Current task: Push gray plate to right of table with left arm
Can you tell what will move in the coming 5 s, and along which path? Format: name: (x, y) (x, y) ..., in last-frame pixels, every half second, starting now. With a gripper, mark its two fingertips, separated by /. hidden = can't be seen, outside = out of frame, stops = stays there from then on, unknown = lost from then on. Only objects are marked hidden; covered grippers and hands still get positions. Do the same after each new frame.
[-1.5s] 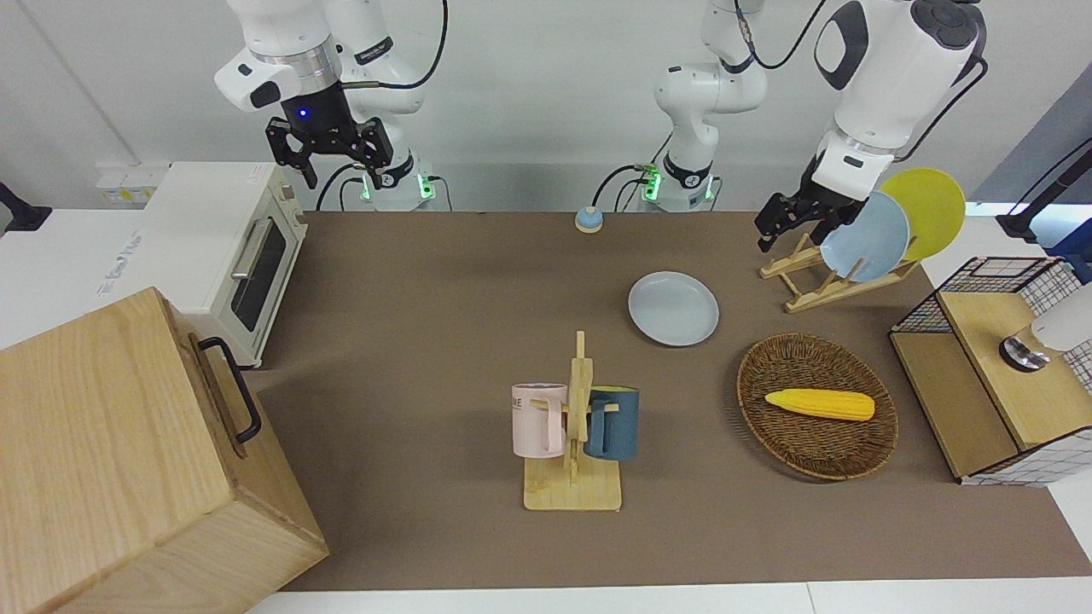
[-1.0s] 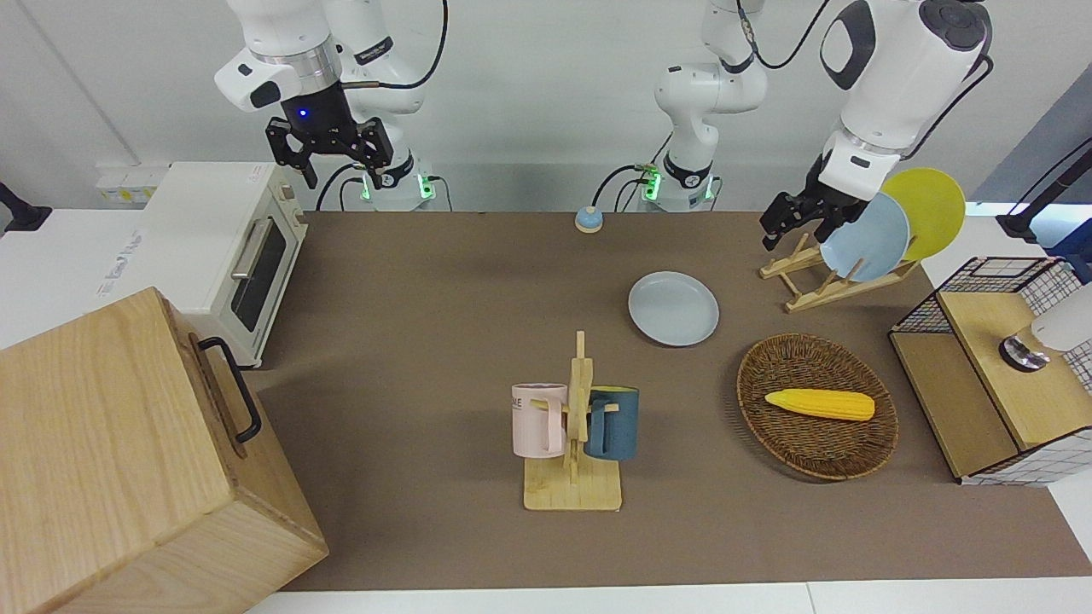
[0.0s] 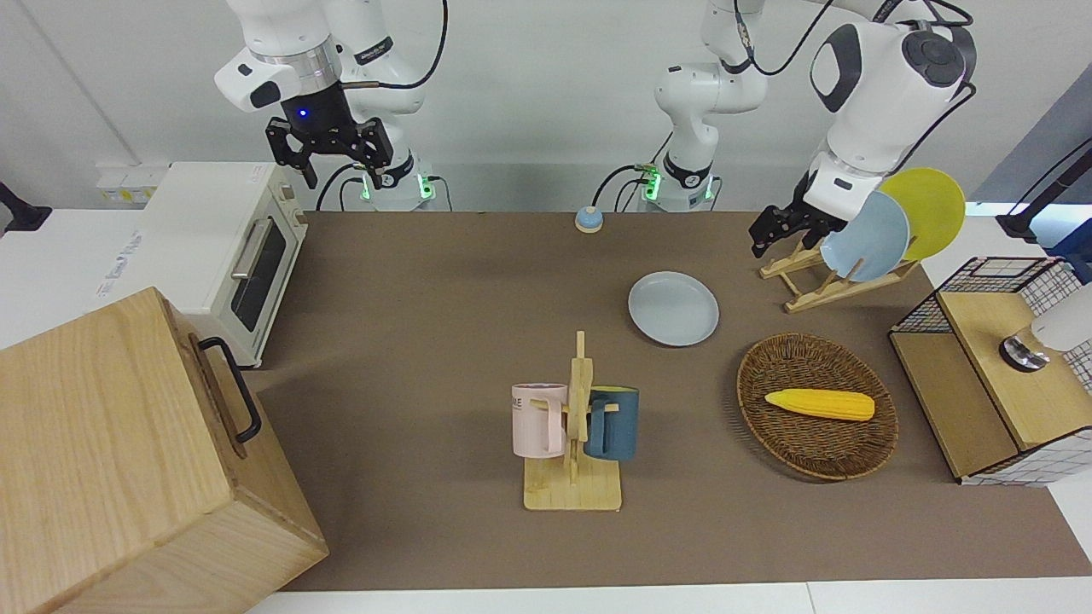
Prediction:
gray plate: (674, 309) (674, 309) (674, 309) (674, 309) (674, 309) (676, 308) (676, 308) (674, 309) (662, 307) (635, 304) (597, 300)
robot's left gripper: (758, 253)/(805, 245) (739, 281)/(782, 273) (717, 294)/(757, 285) (706, 301)/(744, 293) (693, 308)/(730, 301) (694, 305)/(720, 302) (708, 305)/(713, 304) (708, 305)/(713, 304) (697, 304)/(702, 304) (669, 300)/(674, 299) (631, 294)/(636, 293)

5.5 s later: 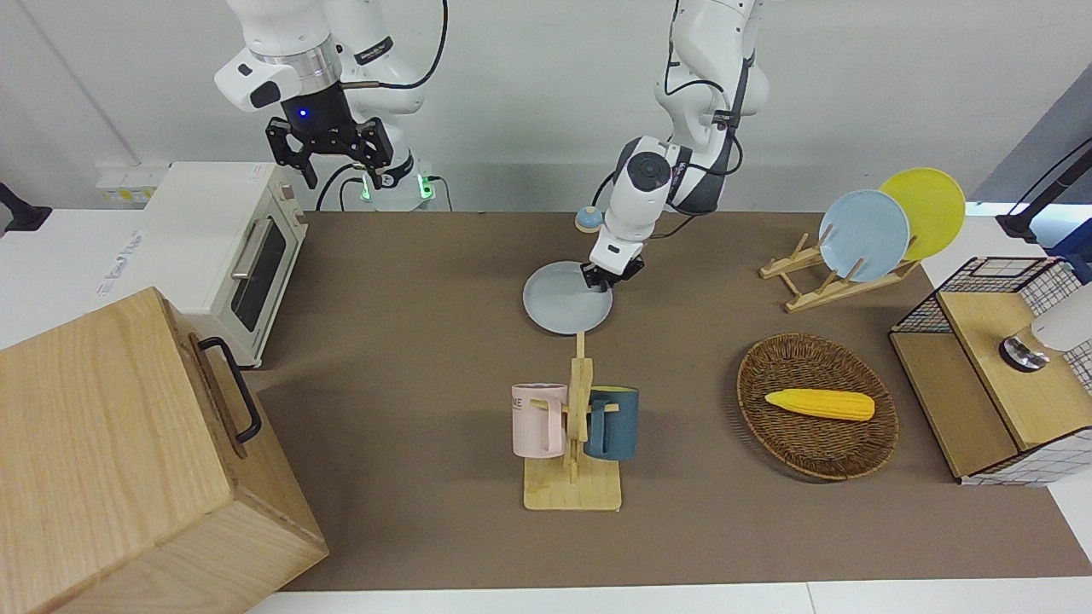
gray plate: (568, 297) (545, 296) (523, 296) (507, 299) (494, 302) (484, 304) stops
robot's left gripper: (602, 290)/(607, 289) (579, 288)/(584, 287) (557, 290)/(562, 290) (544, 292)/(548, 291) (529, 294)/(533, 293) (520, 295)/(526, 294) (511, 298)/(543, 289) (554, 293)/(590, 279) (632, 291)/(671, 281) (720, 292)/(761, 288) (760, 280)/(806, 276)

